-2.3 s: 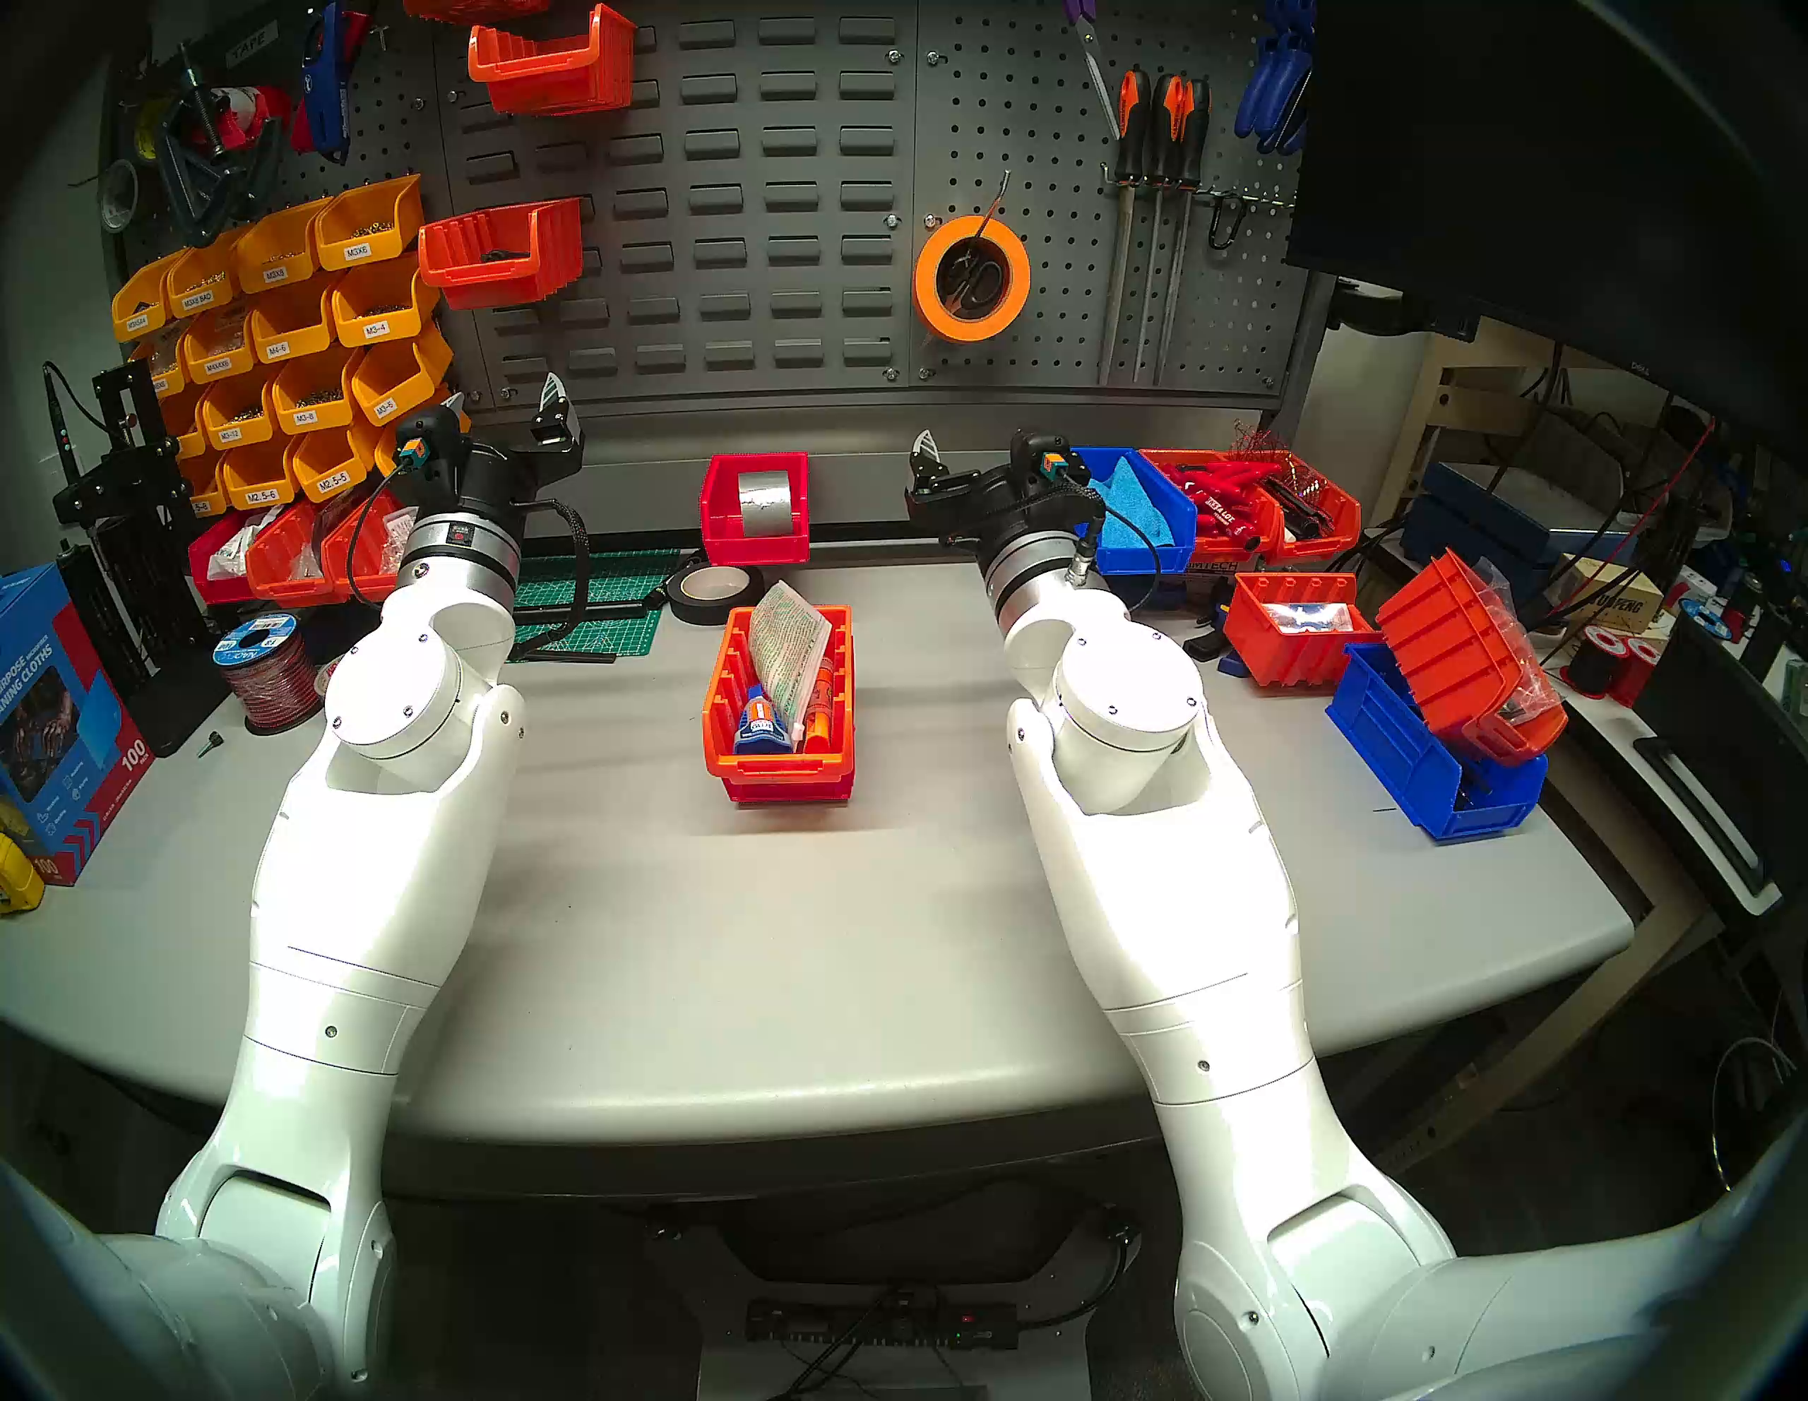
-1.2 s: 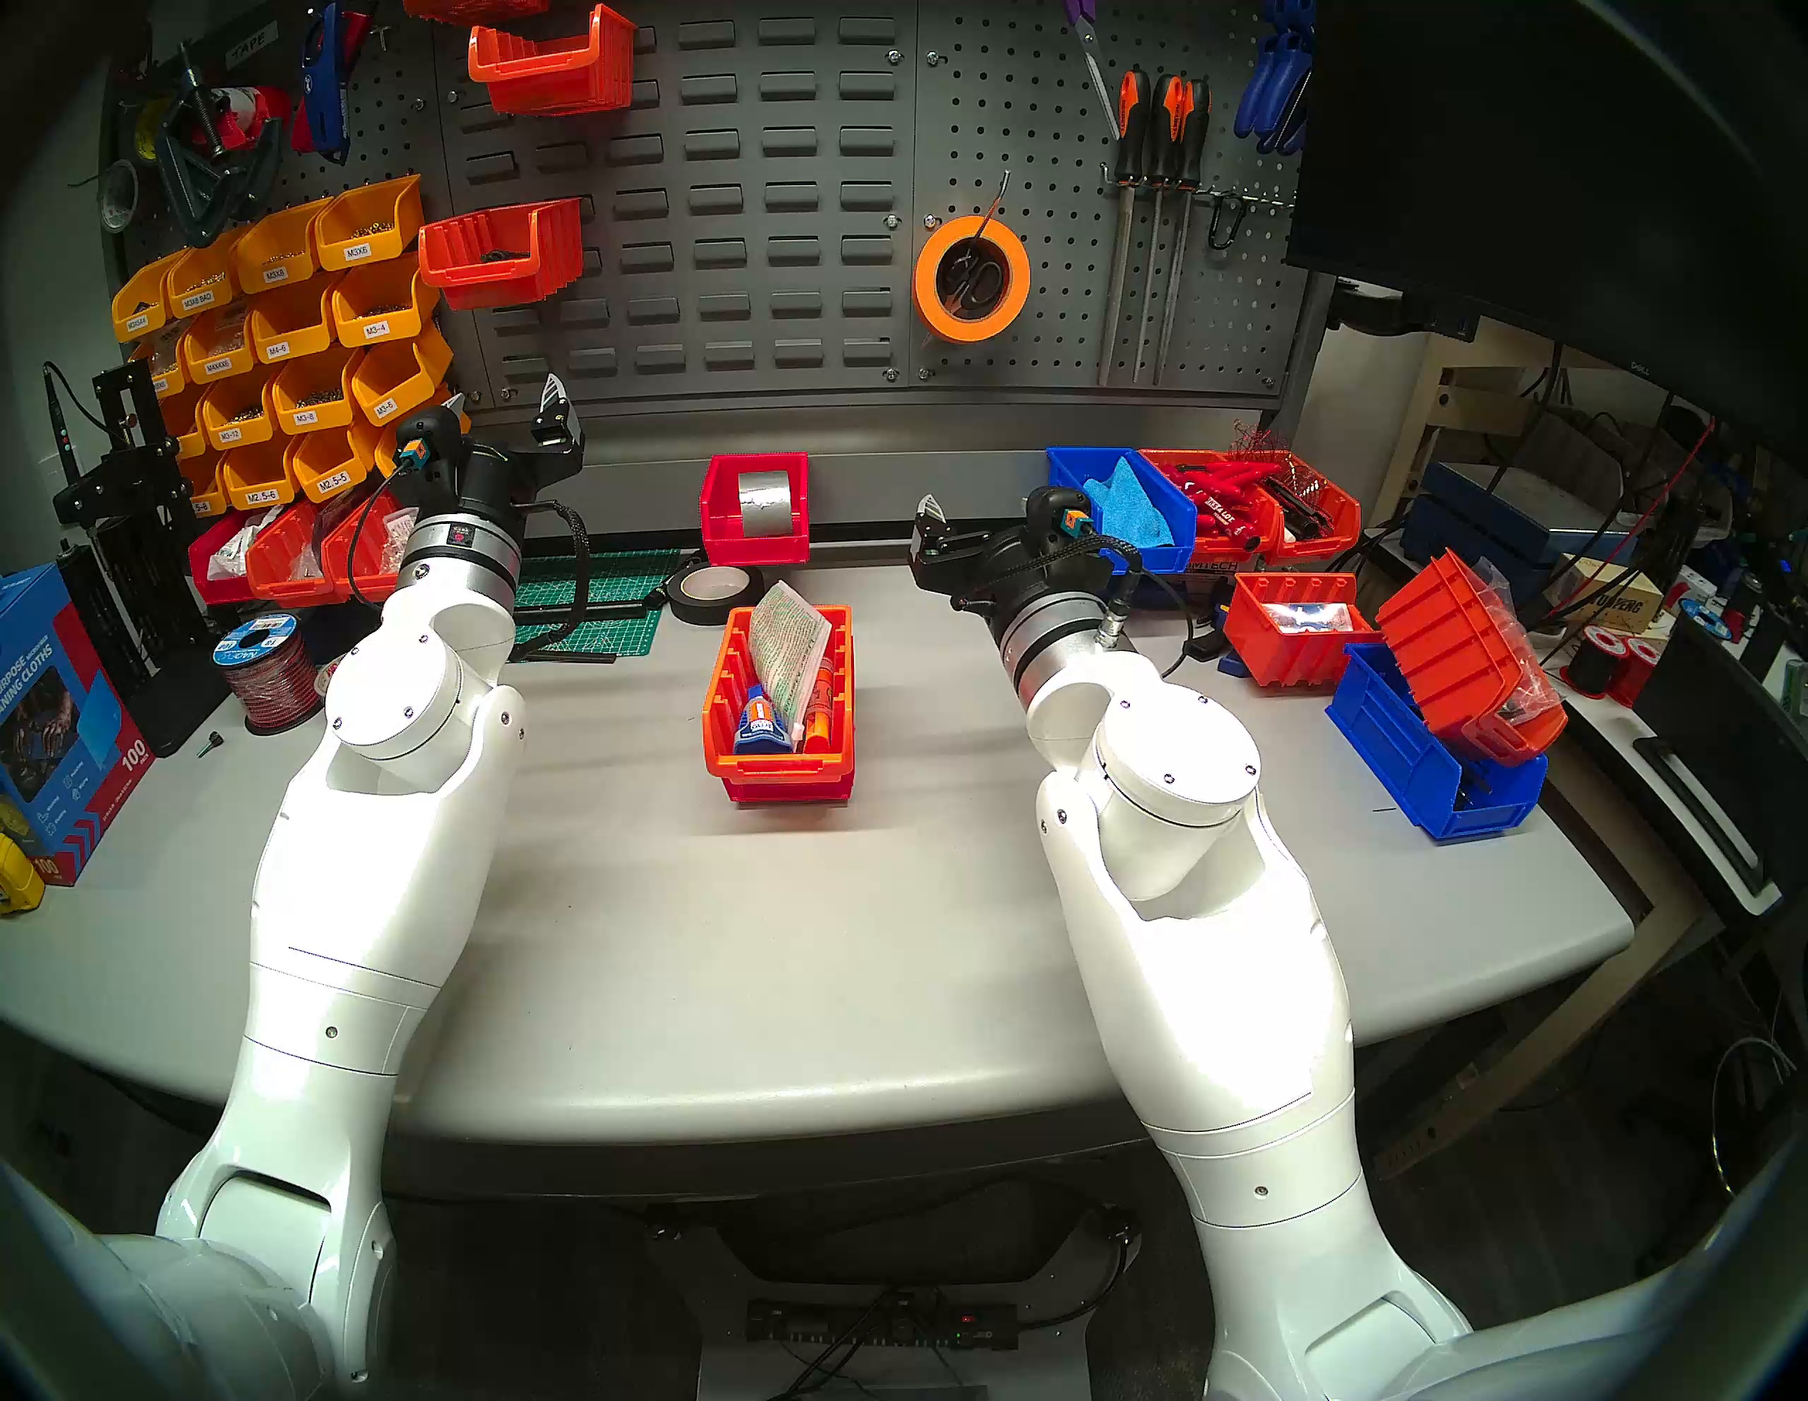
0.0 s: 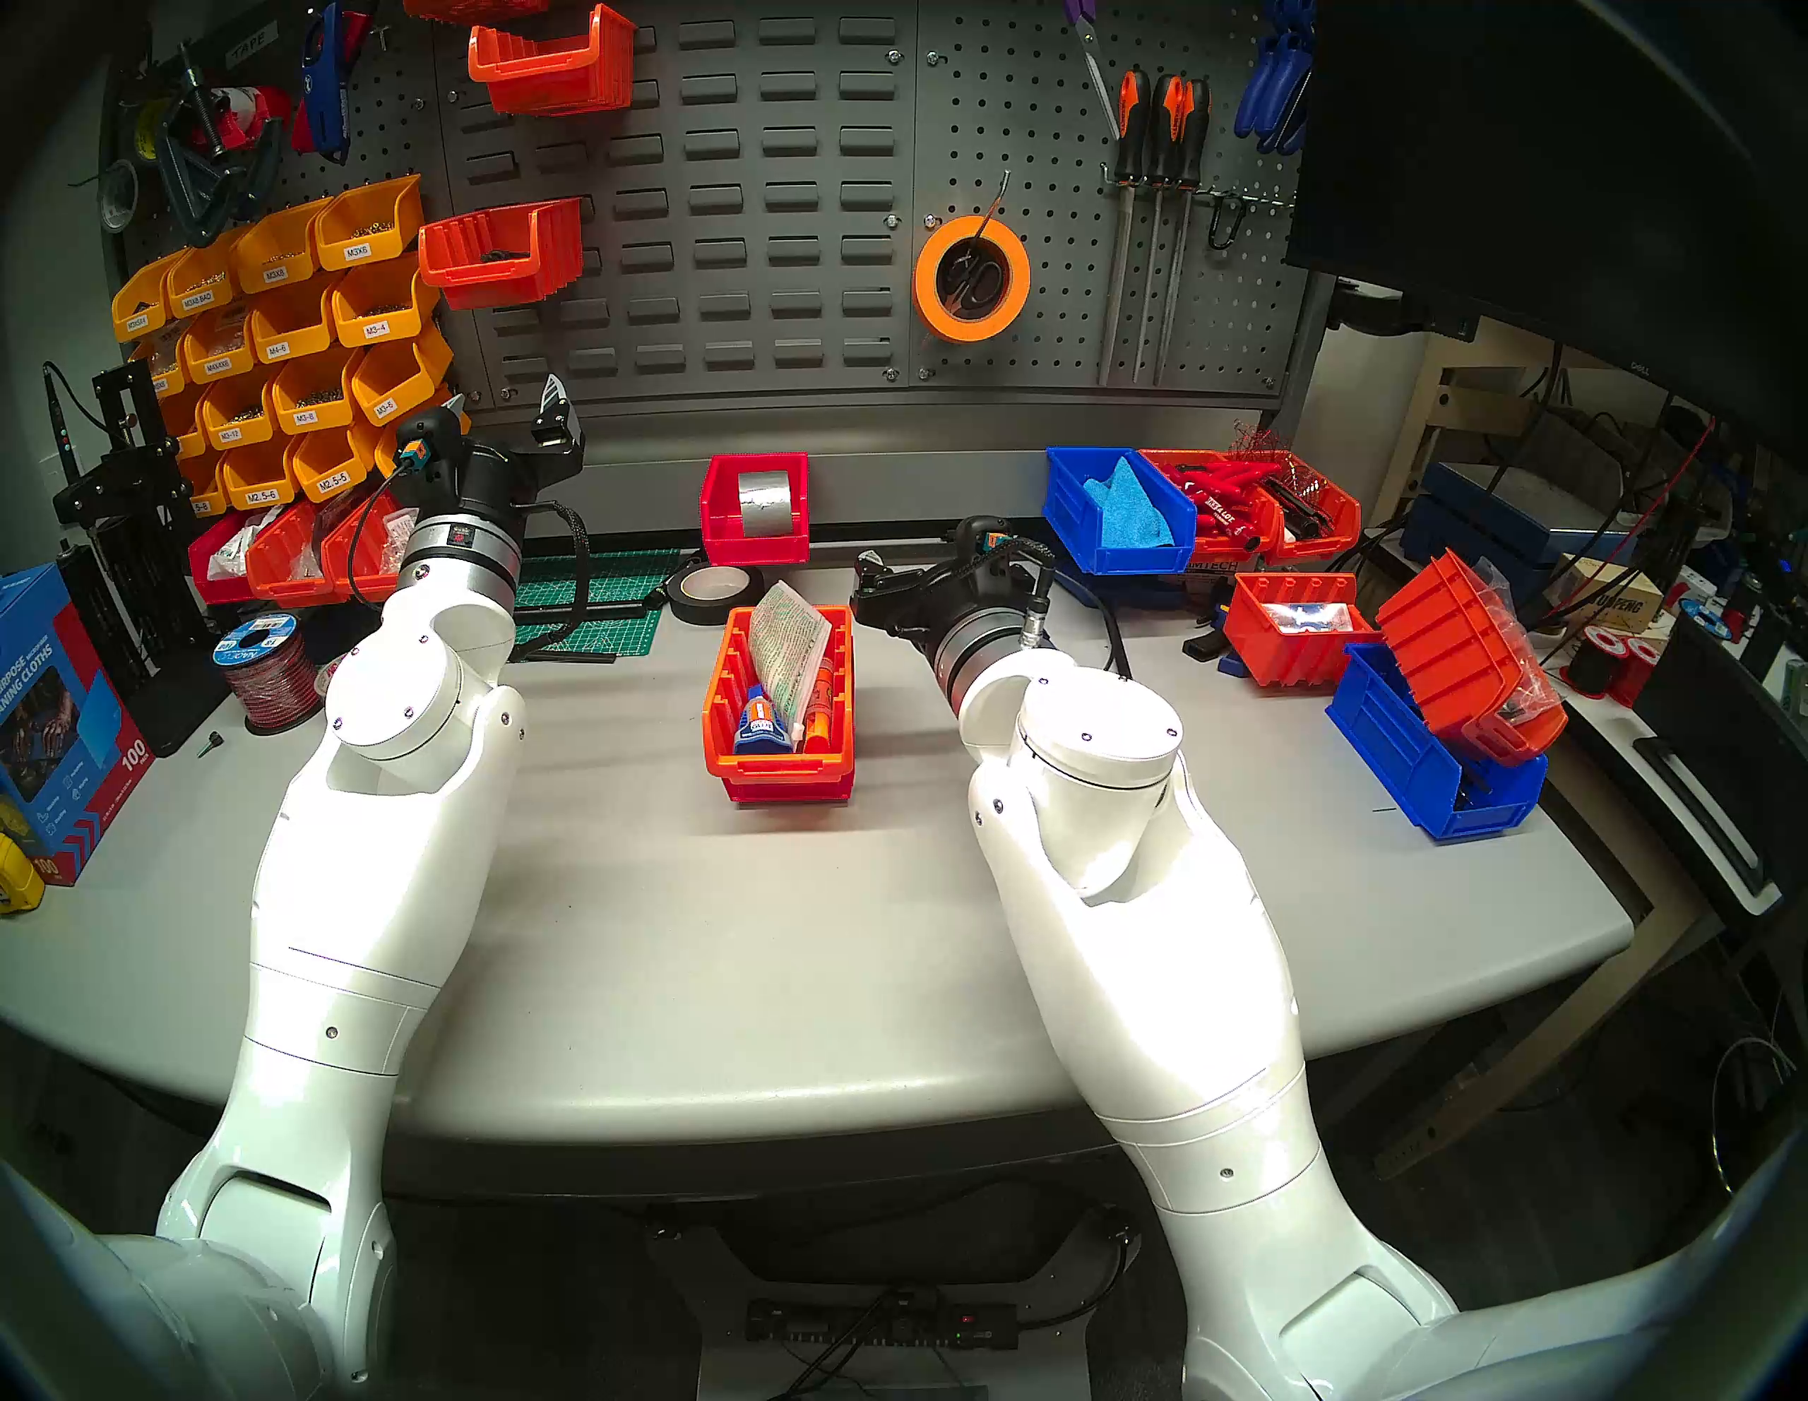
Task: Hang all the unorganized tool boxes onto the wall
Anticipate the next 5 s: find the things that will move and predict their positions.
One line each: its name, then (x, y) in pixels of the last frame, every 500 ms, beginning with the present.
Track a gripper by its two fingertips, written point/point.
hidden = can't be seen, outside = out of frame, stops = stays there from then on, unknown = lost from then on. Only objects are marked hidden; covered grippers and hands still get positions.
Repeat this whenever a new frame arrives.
robot's right gripper: (975, 573)/(886, 569) (950, 595)/(850, 589) (929, 644)/(817, 640) (940, 674)/(824, 673) (929, 699)/(816, 696) (920, 715)/(810, 706) (924, 725)/(813, 724) (928, 709)/(816, 714) (896, 693)/(839, 695) (899, 717)/(800, 721) (898, 731)/(800, 735)

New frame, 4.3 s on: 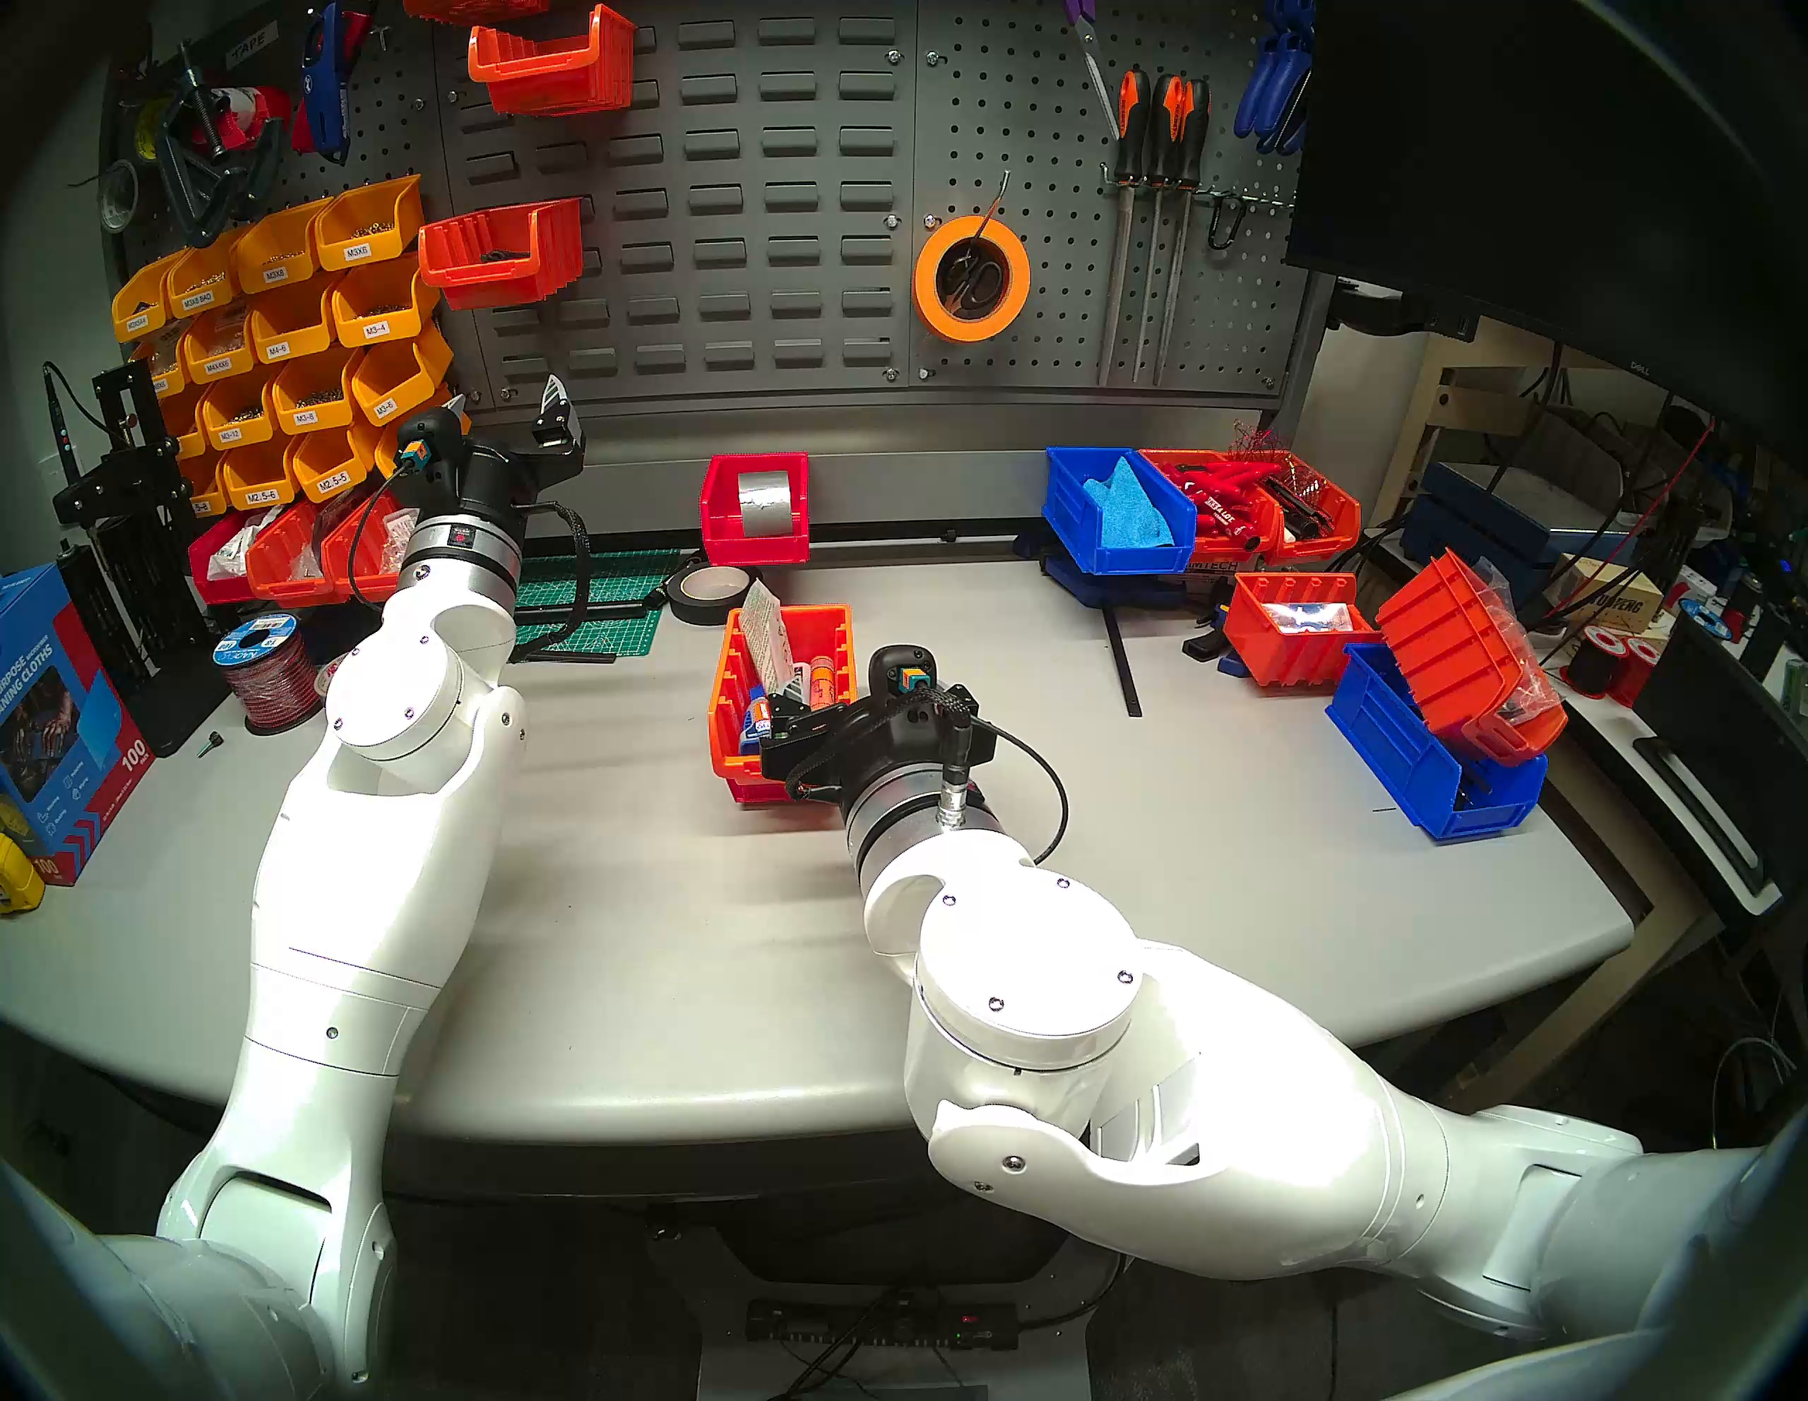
orange bin with glue tubes: (785, 692) (785, 692) (785, 691) (780, 681) (778, 646) (821, 594) (904, 553) (932, 535) (944, 523) (945, 514) (946, 505)
robot's right gripper: (888, 704)/(832, 706) (898, 727)/(799, 731) (883, 726)/(813, 728) (849, 717)/(845, 717) (841, 662)/(838, 662) (897, 614)/(893, 615) (974, 575)/(970, 575) (1015, 565)/(1012, 565) (1002, 540)/(999, 541) (993, 528)/(990, 529) (1008, 529)/(1005, 529)

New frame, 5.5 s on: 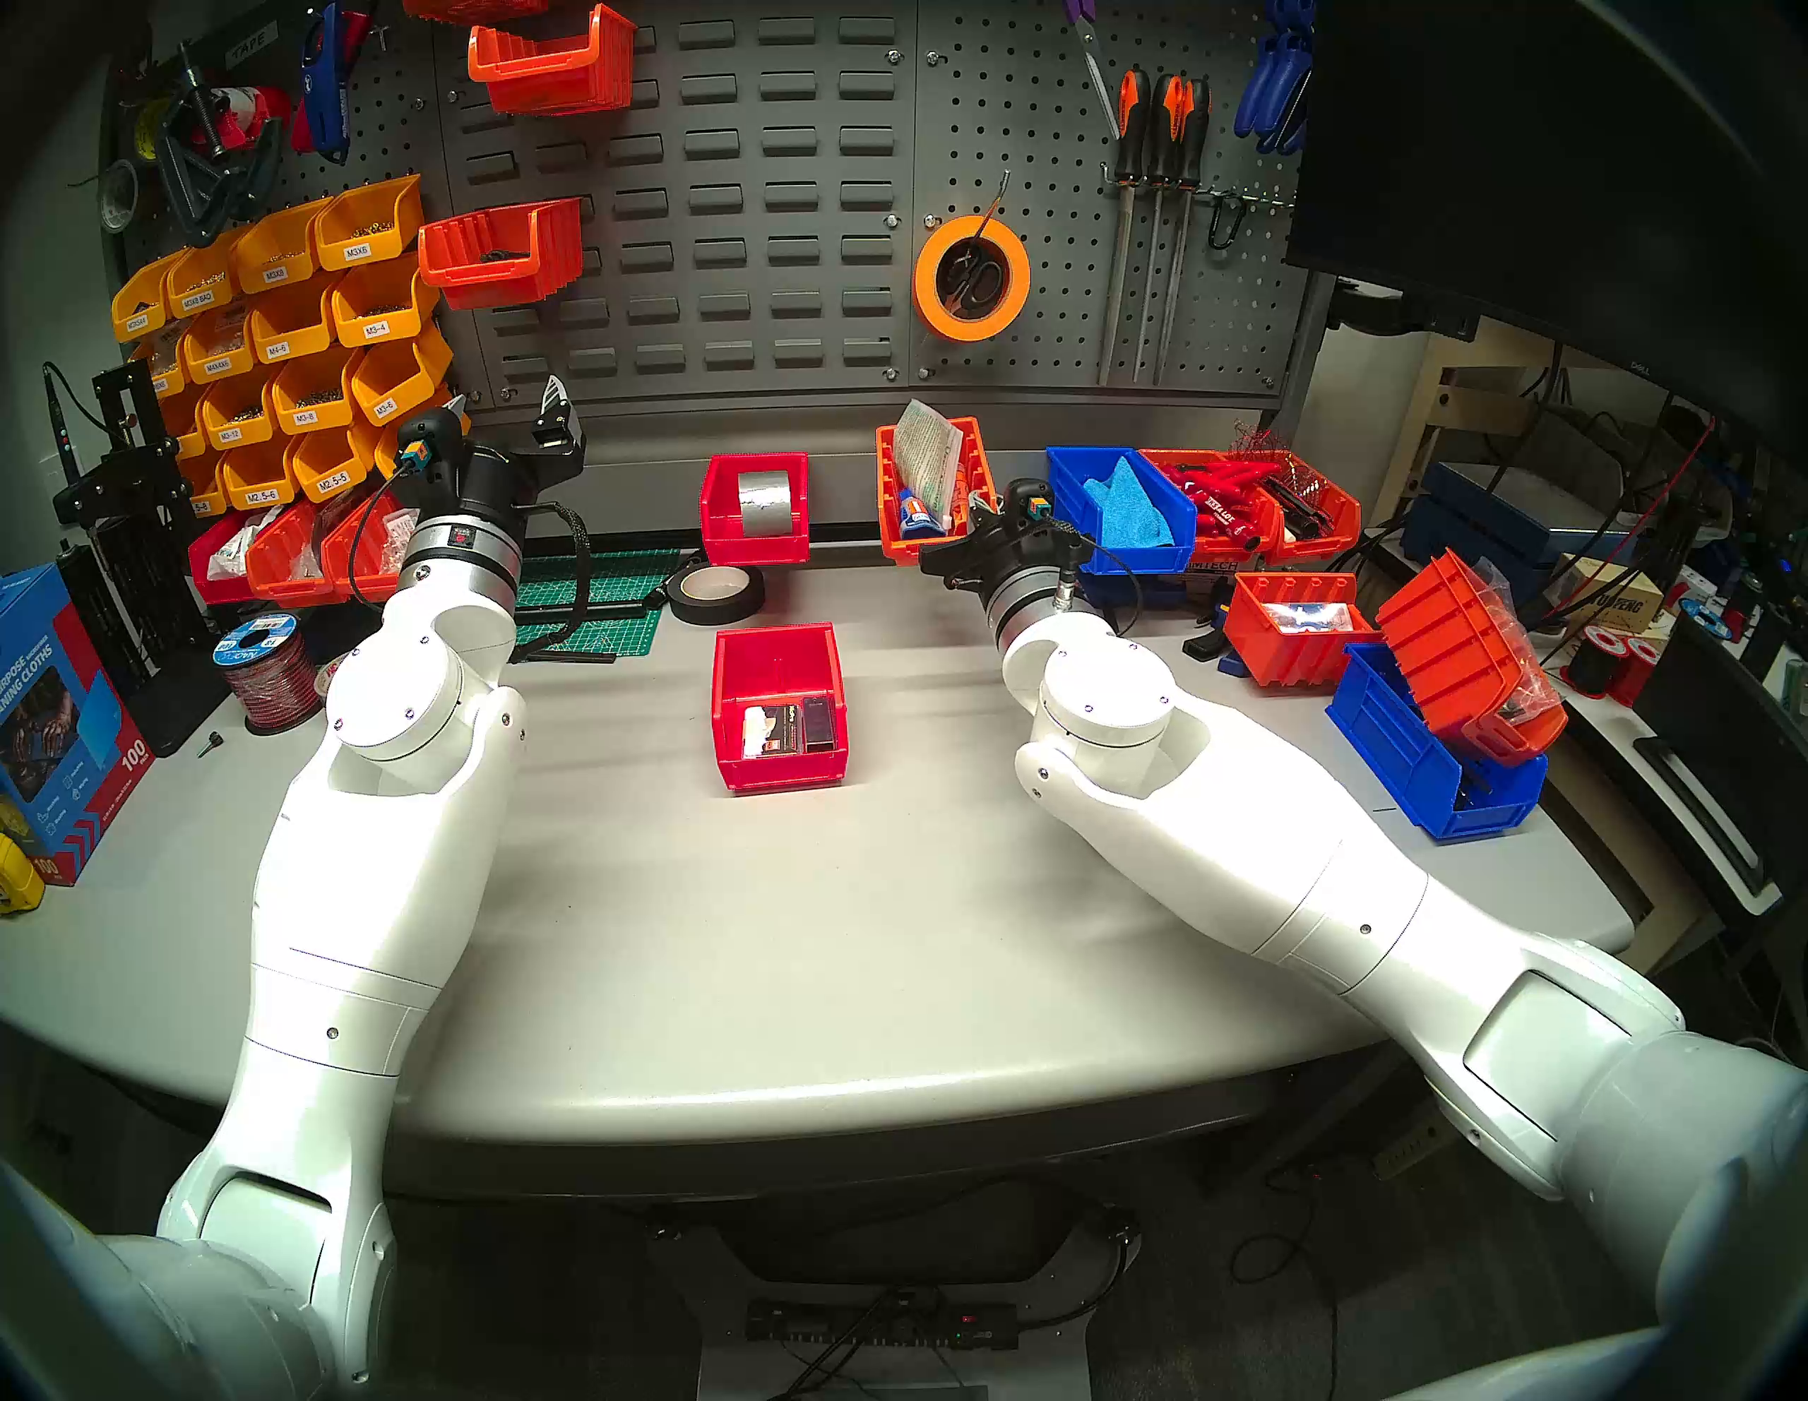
robot's right gripper: (991, 515)/(989, 516) (995, 508)/(993, 508) (990, 516)/(988, 516) (1005, 521)/(1003, 521) (993, 511)/(991, 511) (987, 501)/(985, 501) (987, 505)/(985, 505) (982, 514)/(980, 514) (985, 520)/(983, 520) (986, 541)/(984, 541) (1018, 523)/(936, 528)

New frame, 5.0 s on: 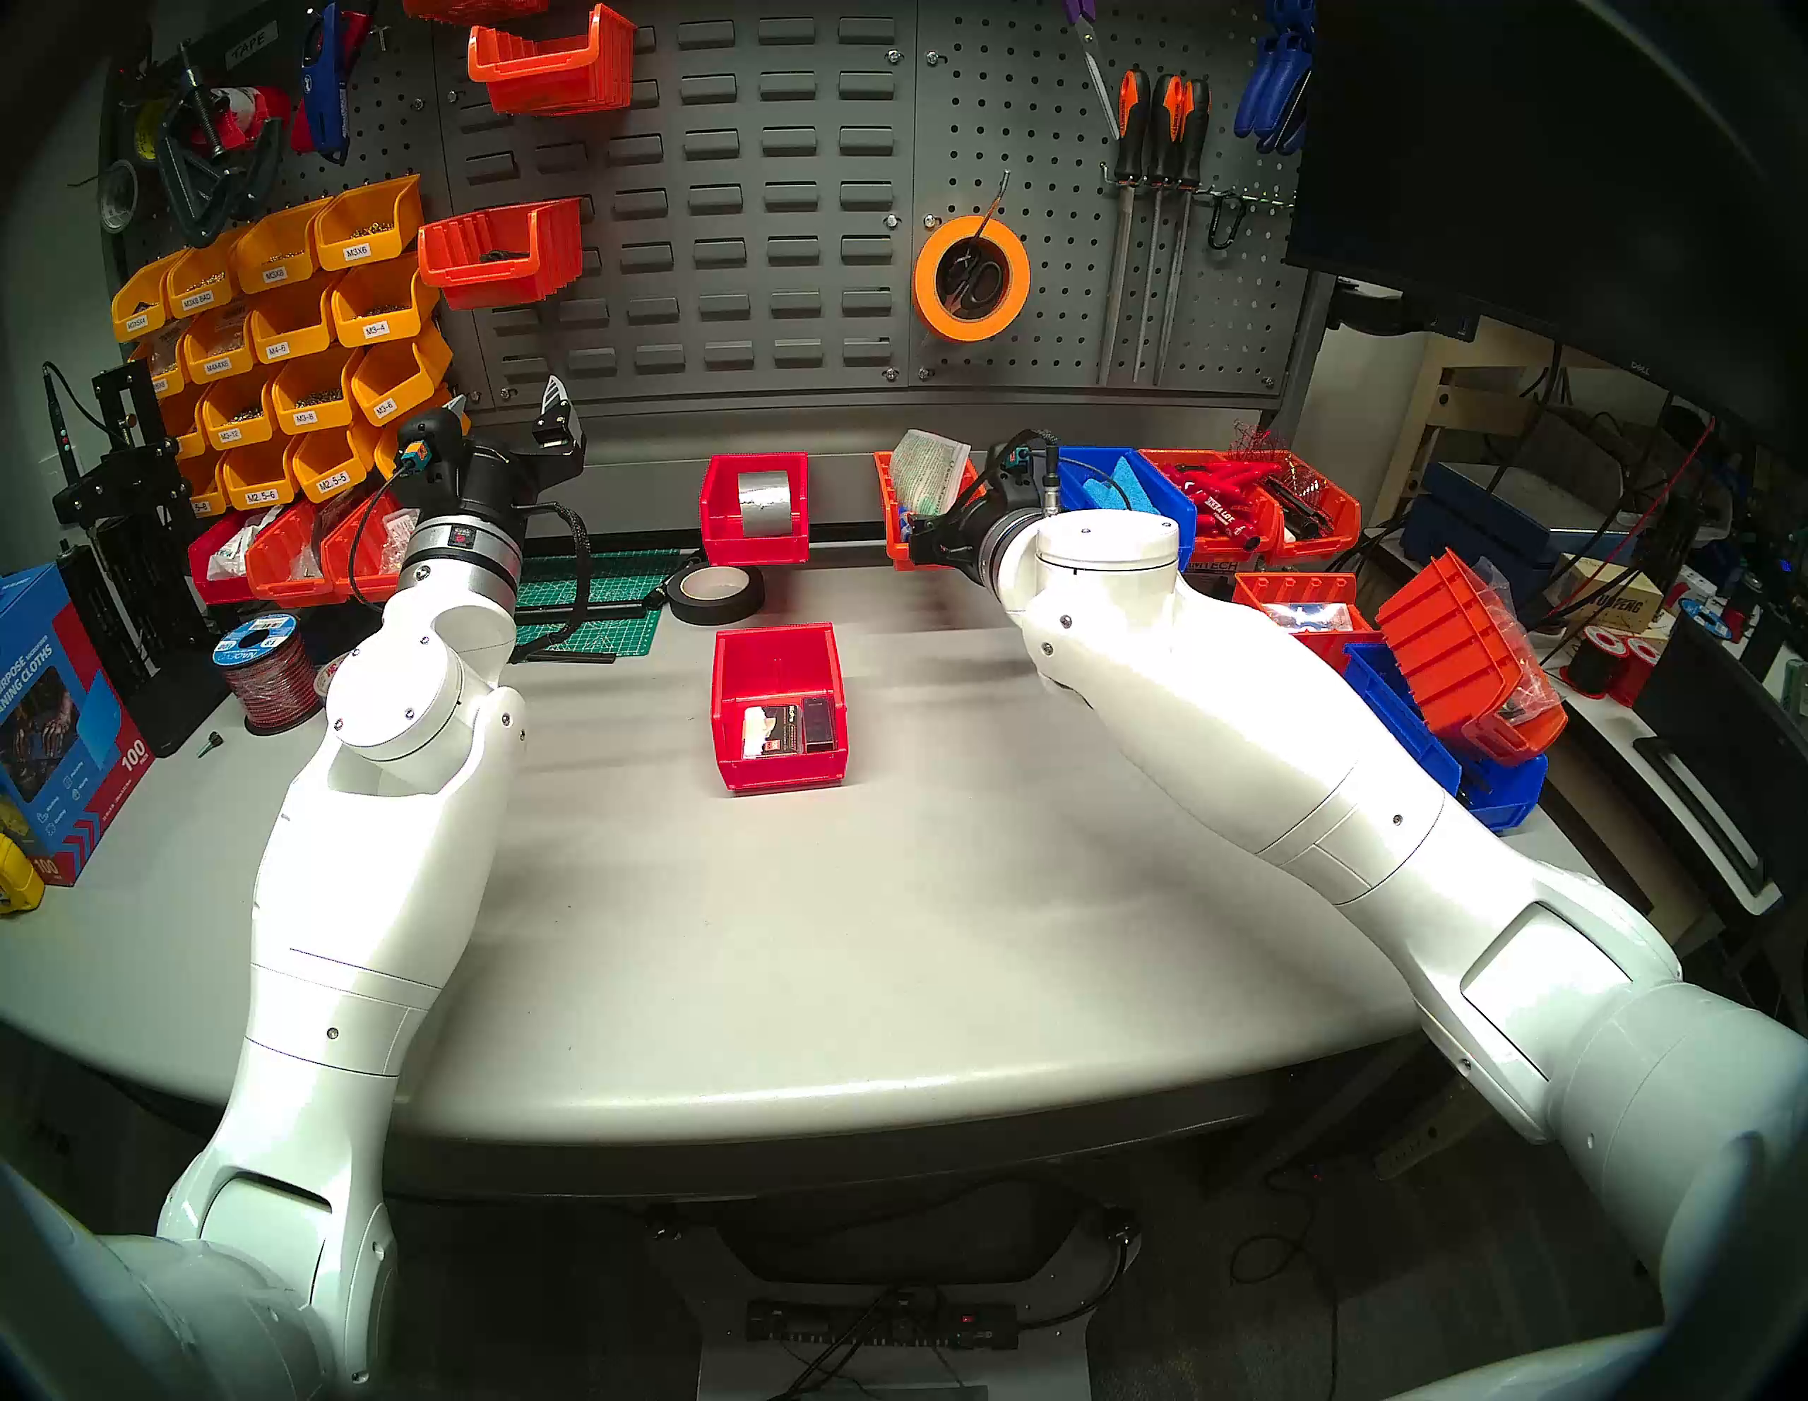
robot's left gripper: (452, 424)/(545, 407) (452, 424)/(545, 407) (452, 425)/(545, 407) (452, 425)/(545, 407) (487, 428)/(585, 412) (473, 471)/(580, 461) (460, 521)/(573, 518) (459, 533)/(574, 528) (542, 588)/(653, 582) (606, 659)/(715, 655) (625, 708)/(734, 703)
robot's right gripper: (1018, 523)/(936, 528) (1030, 507)/(942, 510) (1060, 447)/(964, 450) (1067, 431)/(968, 433) stops

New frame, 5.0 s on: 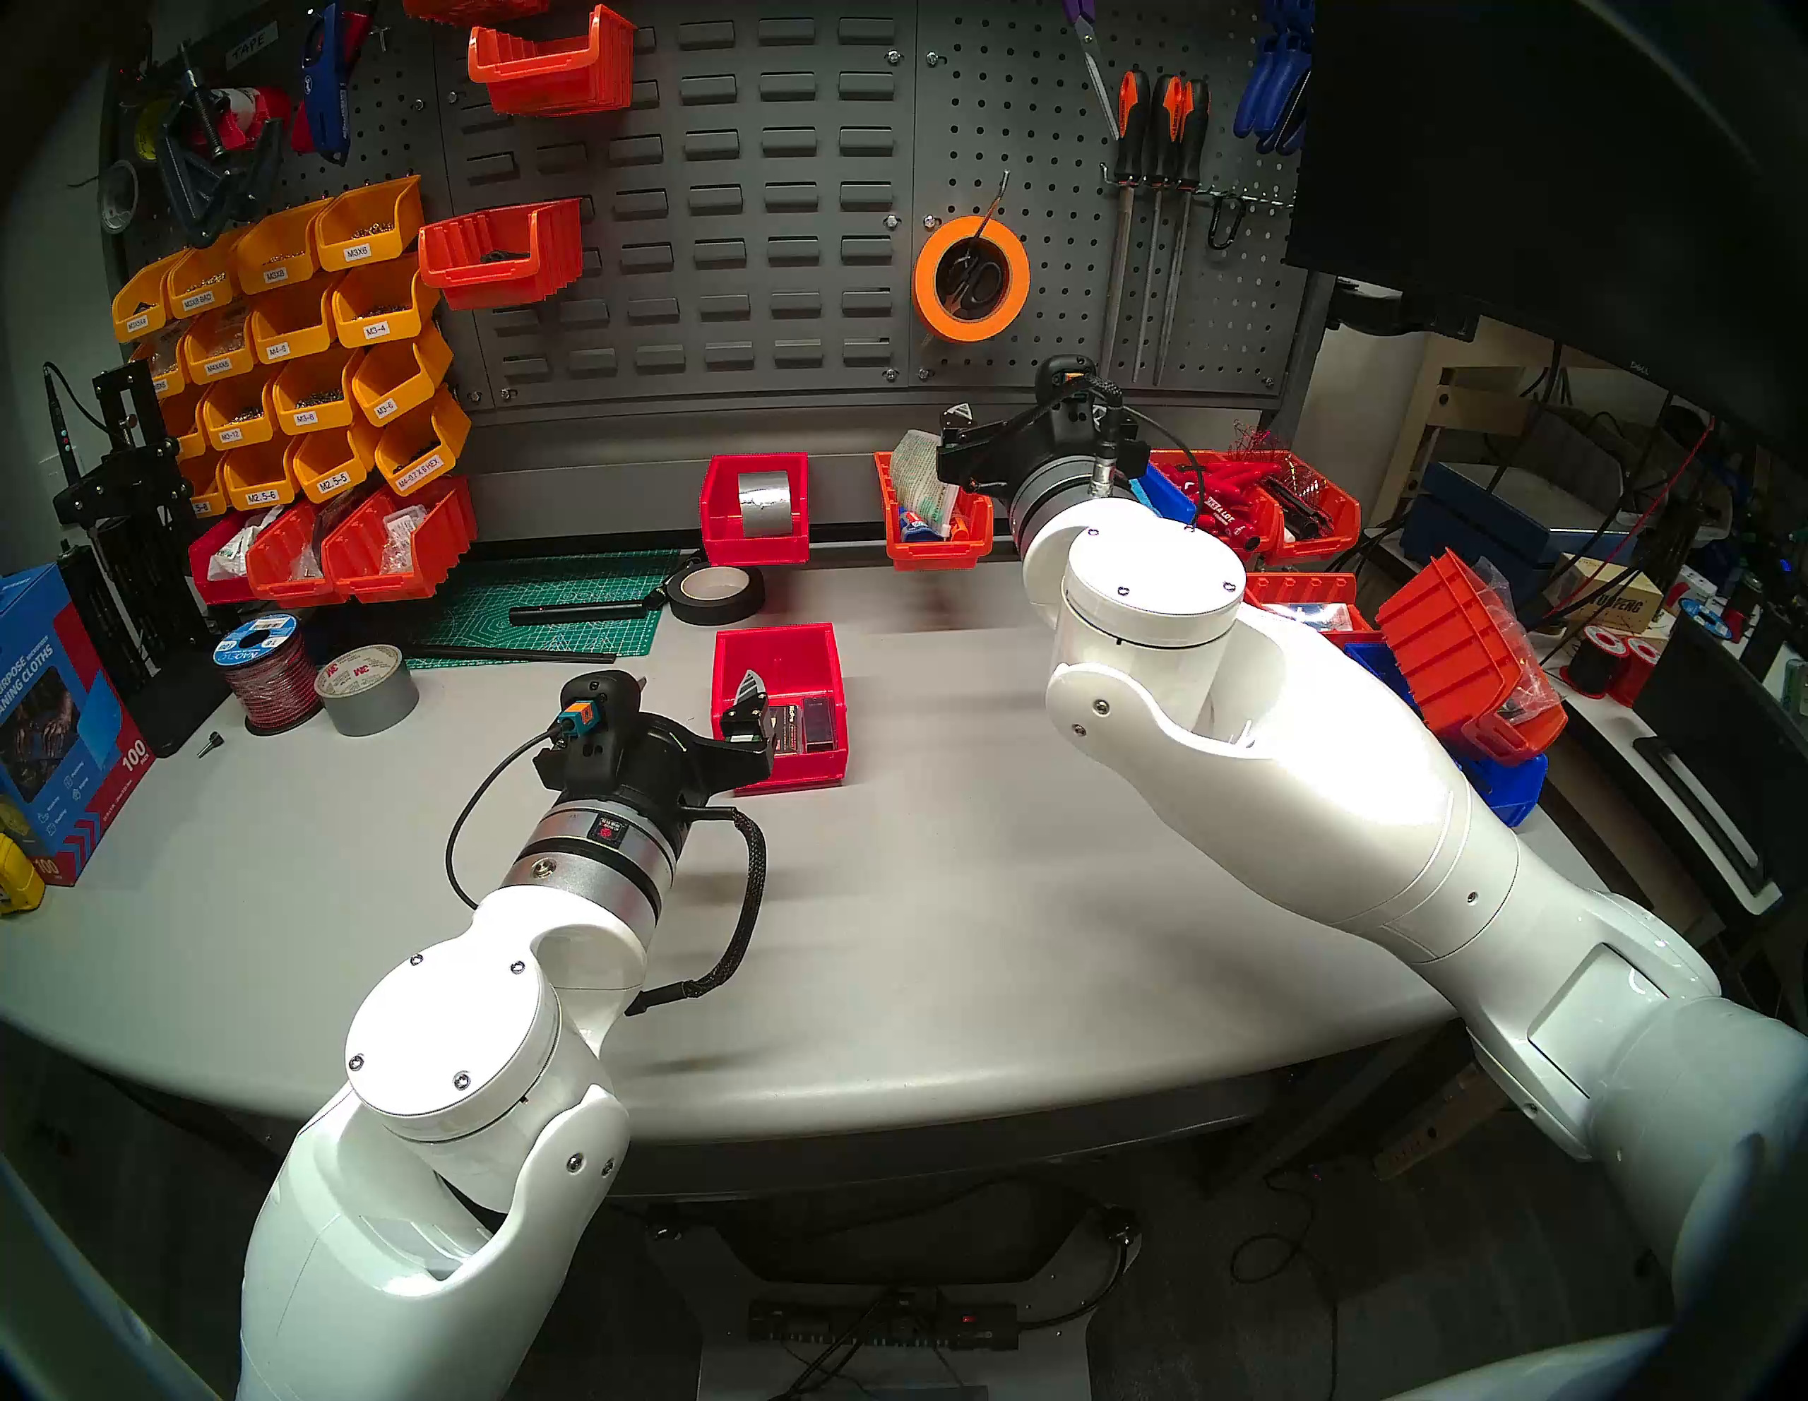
red bin with small packets: (780, 709) (780, 709) (780, 709) (780, 709) (780, 709) (779, 708) (775, 702) (764, 688) (719, 649) (630, 576) (497, 534)
robot's left gripper: (625, 708)/(734, 703) (637, 715)/(741, 710) (637, 730)/(738, 725) (639, 718)/(739, 712) (645, 729)/(744, 724) (664, 734)/(741, 730) (685, 734)/(746, 729) (710, 722)/(715, 722) (667, 678)/(673, 677) (554, 620)/(560, 620) (416, 582)/(421, 581)

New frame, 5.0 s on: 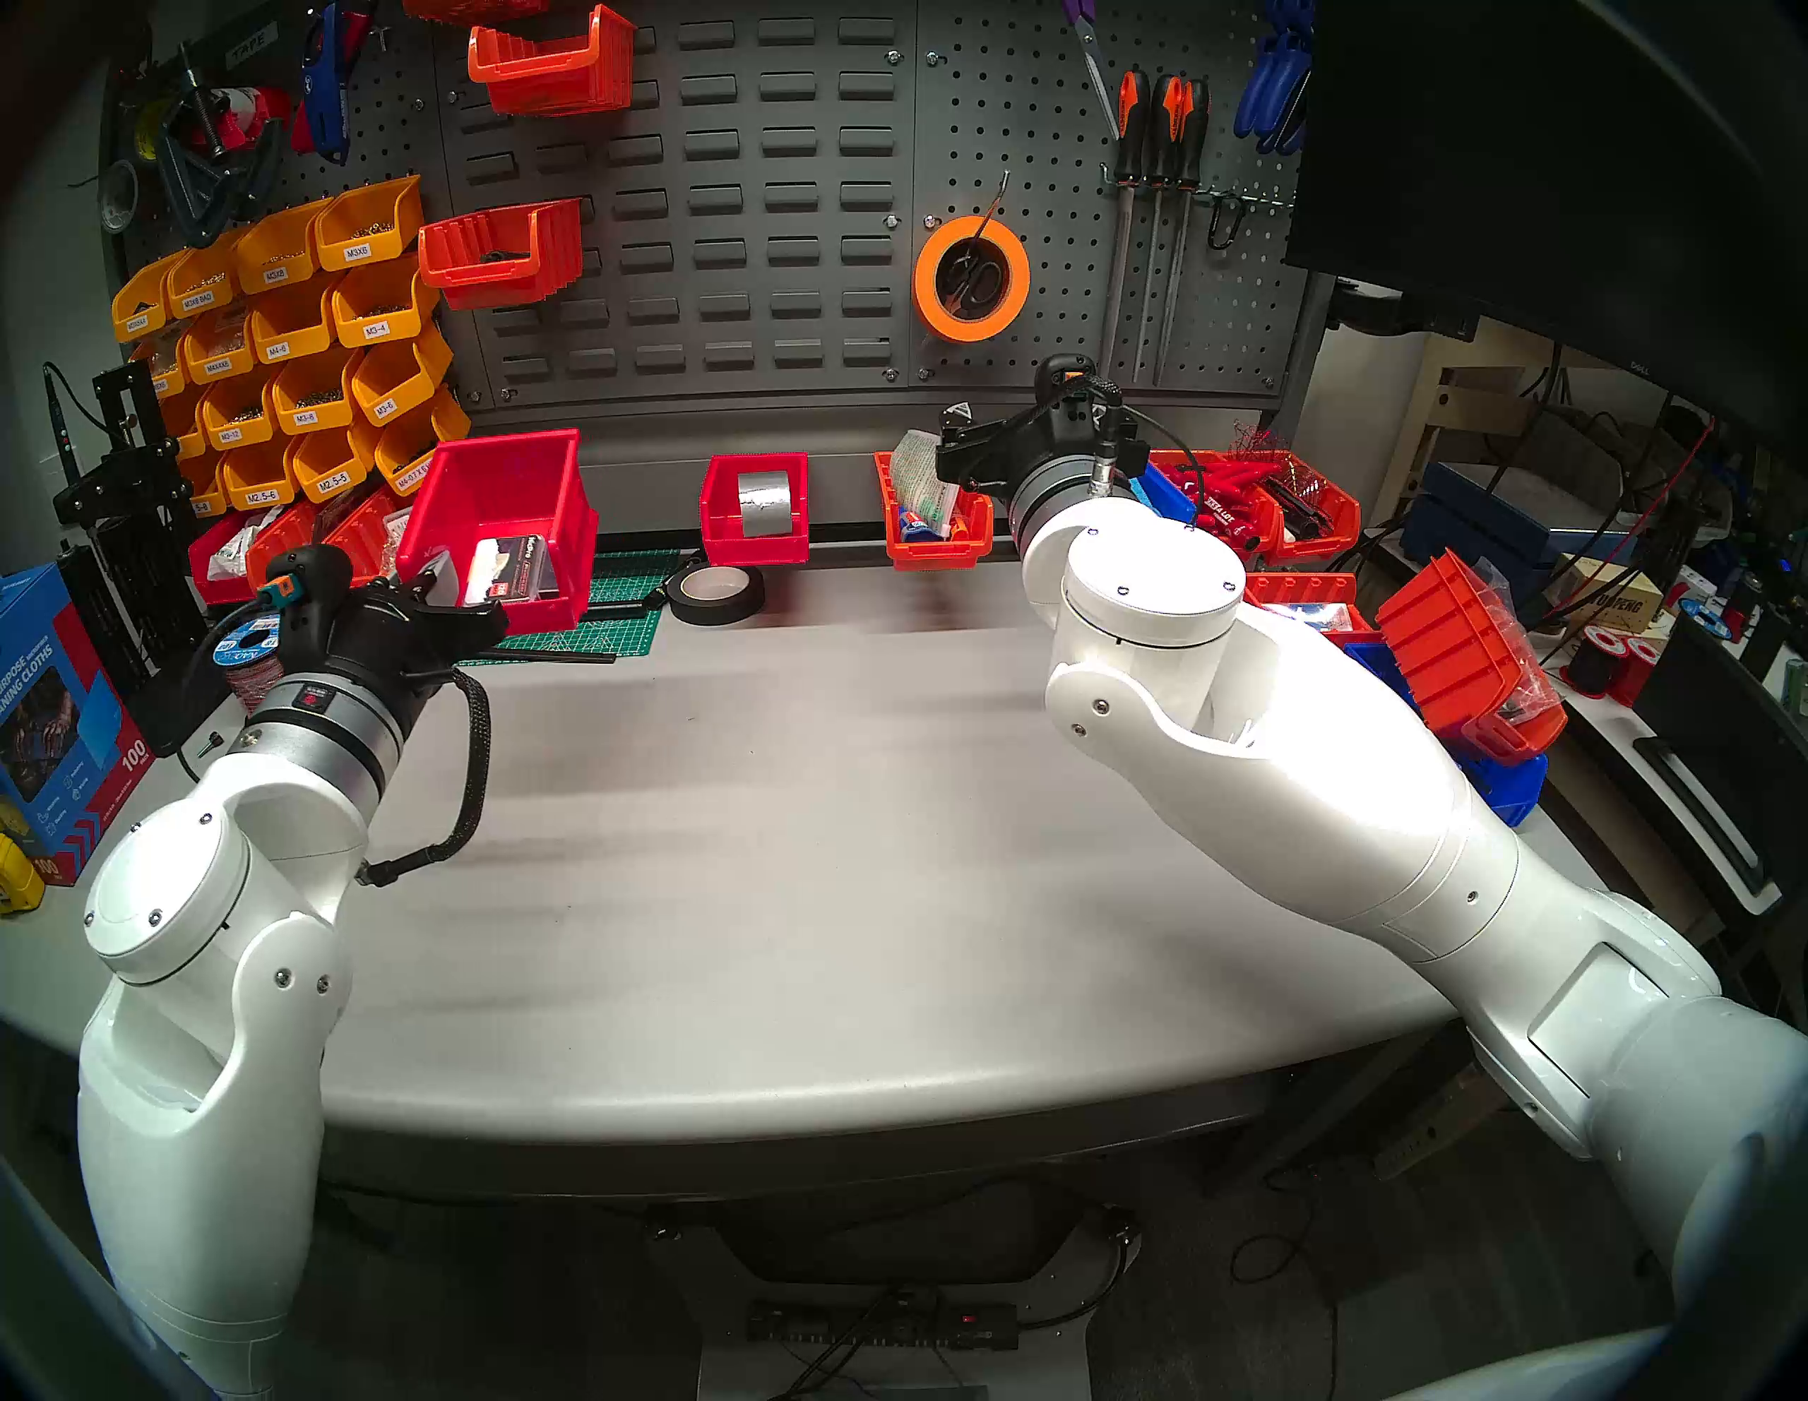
red bin with small packets: (497, 534) (444, 517) (446, 513) (463, 517) (494, 529) (533, 543) (550, 546) (544, 532) (540, 499) stops
robot's left gripper: (416, 582)/(421, 581) (358, 561)/(363, 560) (358, 561)/(364, 560) (378, 552)/(383, 551) (419, 563)/(424, 563) (468, 575)/(473, 574) (486, 573)/(490, 573) (485, 559)/(489, 559) (488, 526)/(492, 525) stops

